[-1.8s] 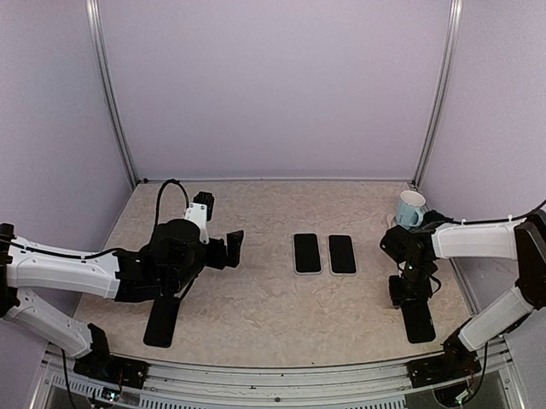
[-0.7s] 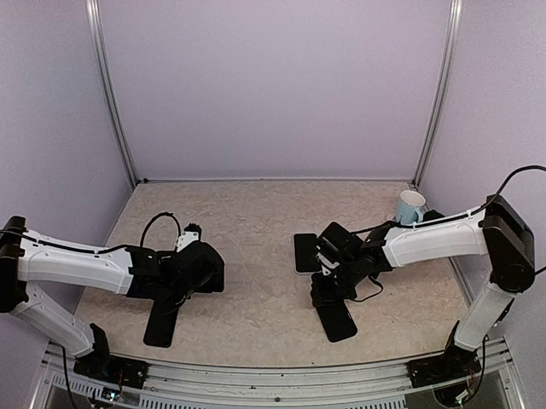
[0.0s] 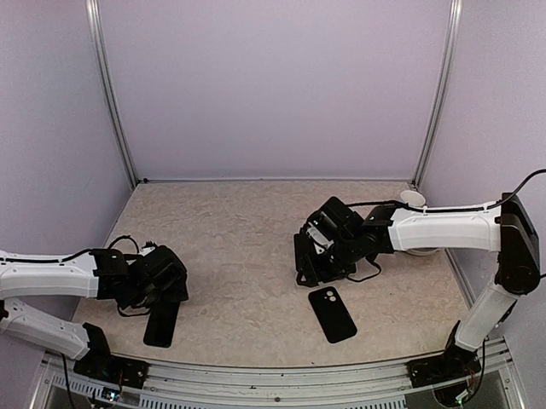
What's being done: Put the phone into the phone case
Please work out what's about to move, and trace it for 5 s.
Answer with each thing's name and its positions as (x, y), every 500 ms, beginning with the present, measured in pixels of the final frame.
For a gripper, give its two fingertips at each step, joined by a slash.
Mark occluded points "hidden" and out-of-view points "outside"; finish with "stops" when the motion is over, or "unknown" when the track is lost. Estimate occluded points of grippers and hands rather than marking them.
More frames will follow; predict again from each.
black phone: (162, 320) (163, 321) (175, 323) (199, 324) (219, 323) (237, 323) (263, 323) (279, 323) stops
robot's left gripper: (148, 293)/(183, 286) (144, 311)/(179, 306) (160, 325)/(195, 323) (209, 323)/(244, 328) (189, 315)/(215, 317) (189, 322)/(208, 326) (239, 320)/(254, 328) (236, 304)/(253, 314) (185, 261)/(211, 264) (187, 264)/(214, 268) (189, 266)/(215, 270)
robot's right gripper: (298, 282)/(317, 278) (299, 289)/(330, 279) (303, 287)/(334, 277) (304, 288)/(335, 278) (304, 287)/(335, 277) (309, 283)/(340, 274) (322, 280)/(353, 274) (289, 294)/(320, 286) (259, 317)/(293, 303) (266, 328)/(298, 313) (268, 325)/(291, 313)

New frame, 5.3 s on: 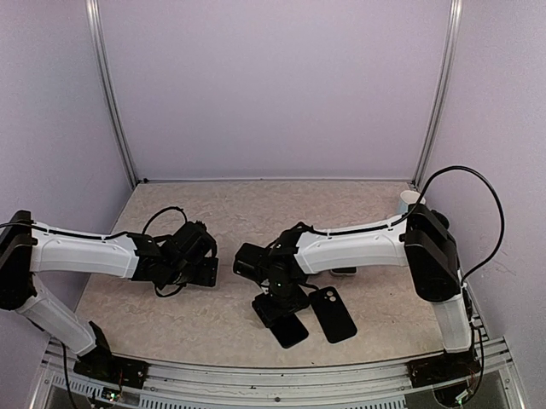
black phone: (282, 321) (286, 308) (304, 290) (337, 287) (336, 297) (336, 304) (336, 310) (336, 314) stops
robot's left gripper: (188, 266)/(215, 270) (186, 265)/(213, 269) (211, 254)/(238, 257) (237, 264)/(265, 267) (237, 267)/(266, 271) (238, 267)/(265, 272) (238, 269)/(265, 274) (238, 270)/(265, 274) (235, 270)/(261, 275) stops
robot's right gripper: (267, 324)/(291, 312) (268, 308)/(292, 296) (293, 290)/(317, 279) (325, 290)/(348, 281) (321, 303)/(345, 295) (319, 305)/(344, 297) (323, 309)/(348, 301) (322, 313)/(346, 304) (320, 315)/(345, 307) (319, 319)/(353, 307) (322, 331)/(355, 319)

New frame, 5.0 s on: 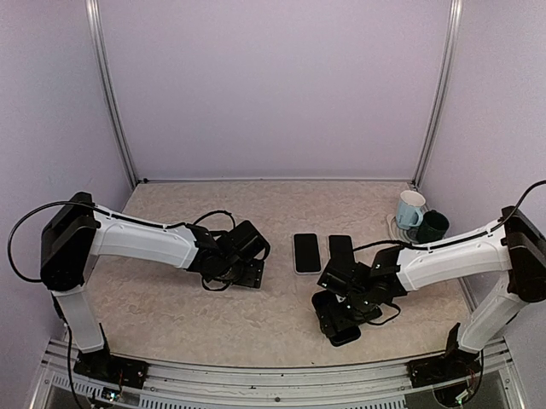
black phone: (336, 318) (335, 317) (327, 310) (322, 302) (320, 294) (320, 289) (320, 287) (320, 287) (320, 287) (319, 286) (314, 287)
black phone case: (336, 319) (335, 318) (327, 311) (322, 302) (320, 295) (320, 289) (320, 288) (320, 288) (320, 287) (319, 286) (314, 288)
robot's left gripper: (232, 272)/(258, 276) (232, 272)/(258, 276) (238, 265)/(266, 270) (286, 259)/(310, 262) (291, 268)/(310, 267) (300, 268)/(313, 266) (305, 267)/(311, 266) (307, 266)/(311, 266) (307, 266)/(310, 266) (307, 265)/(310, 265) (299, 267)/(301, 270)
robot's right gripper: (322, 329)/(355, 317) (324, 328)/(349, 318) (317, 321)/(341, 310) (312, 312)/(335, 302) (312, 306)/(335, 296) (313, 299)/(336, 288) (309, 297)/(332, 286) (310, 298)/(332, 287) (309, 298)/(332, 287) (305, 299)/(334, 283) (318, 288)/(332, 270)

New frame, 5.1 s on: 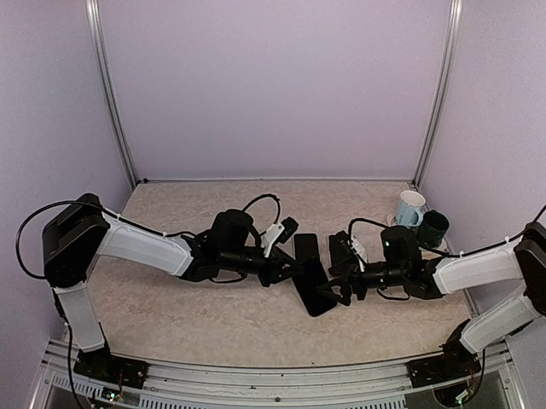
black phone: (313, 287) (313, 286) (314, 287) (317, 291) (319, 287) (325, 276) (331, 260) (334, 250) (336, 248) (333, 253) (329, 256)
black phone case: (313, 288) (313, 287) (314, 288) (317, 292) (319, 288) (325, 277) (331, 261) (334, 250) (336, 249) (333, 253) (329, 256)
robot's left gripper: (299, 268)/(301, 270) (301, 268)/(302, 271) (305, 268)/(306, 270) (310, 271)/(311, 274) (322, 267)/(323, 270) (331, 248)/(335, 263) (313, 233)/(324, 268) (298, 252)/(303, 277) (309, 270)/(310, 276) (315, 250)/(319, 274) (327, 242)/(329, 251)
robot's right gripper: (318, 289)/(329, 271) (319, 293)/(322, 284) (320, 291)/(320, 289) (324, 295)/(324, 293) (321, 295)/(321, 293) (327, 284)/(327, 281) (331, 272)/(331, 269) (335, 261)/(335, 258) (336, 260)/(336, 256) (334, 262)/(333, 259) (332, 265)/(331, 262)

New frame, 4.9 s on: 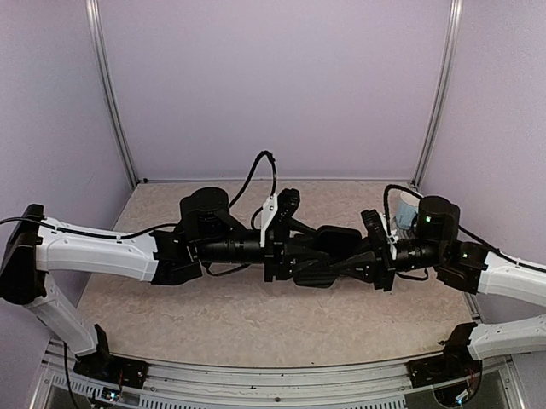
black phone: (328, 256) (331, 254) (333, 251) (335, 241) (336, 240) (339, 239) (339, 236) (337, 236) (335, 236) (332, 239) (329, 246)
black phone case: (328, 256) (331, 254) (333, 251) (335, 241) (336, 240) (339, 239) (339, 236) (337, 236) (335, 236) (332, 239) (329, 246)
robot's left gripper: (324, 239)/(327, 257) (331, 245)/(331, 249) (333, 241)/(334, 244) (334, 229)/(335, 232) (331, 229)/(332, 232) (313, 225)/(322, 263) (317, 260)/(317, 263) (317, 266)/(317, 268) (309, 245)/(316, 270) (331, 239)/(332, 242) (326, 249)/(327, 253)
robot's right gripper: (332, 267)/(331, 263) (334, 266)/(334, 263) (335, 271)/(333, 249) (330, 269)/(328, 257) (329, 269)/(328, 264) (335, 267)/(334, 263) (335, 265)/(334, 261) (335, 263)/(334, 259) (332, 262)/(332, 258) (331, 266)/(330, 263) (332, 284)/(330, 270)

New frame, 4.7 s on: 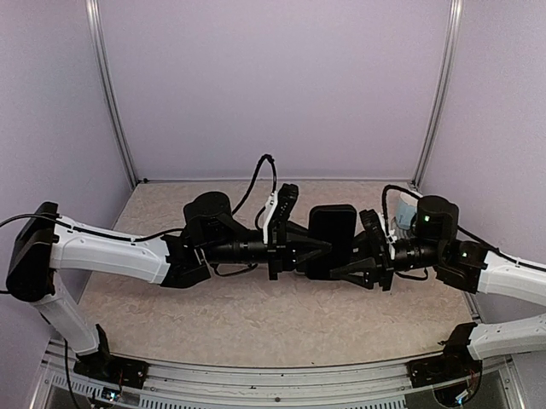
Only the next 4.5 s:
black phone: (330, 242) (328, 249) (324, 250) (319, 253) (313, 267) (315, 292) (319, 305) (322, 309) stops
black phone case: (330, 242) (328, 249) (324, 250) (319, 253) (313, 267) (315, 293) (319, 305) (322, 309) stops
robot's left gripper: (329, 243)/(329, 246) (326, 248)/(326, 252) (320, 250)/(321, 253) (319, 253)/(320, 257) (277, 225)/(300, 247) (254, 226)/(284, 241) (248, 232)/(279, 246) (245, 234)/(276, 247) (238, 233)/(271, 246) (166, 230)/(199, 225)
robot's right gripper: (331, 274)/(329, 257) (330, 280)/(330, 279) (335, 278)/(333, 258) (329, 263)/(329, 261) (323, 275)/(323, 274) (322, 295)/(323, 295) (325, 308)/(328, 309) (334, 301)/(342, 301) (349, 270)/(361, 268) (390, 231)/(422, 233)

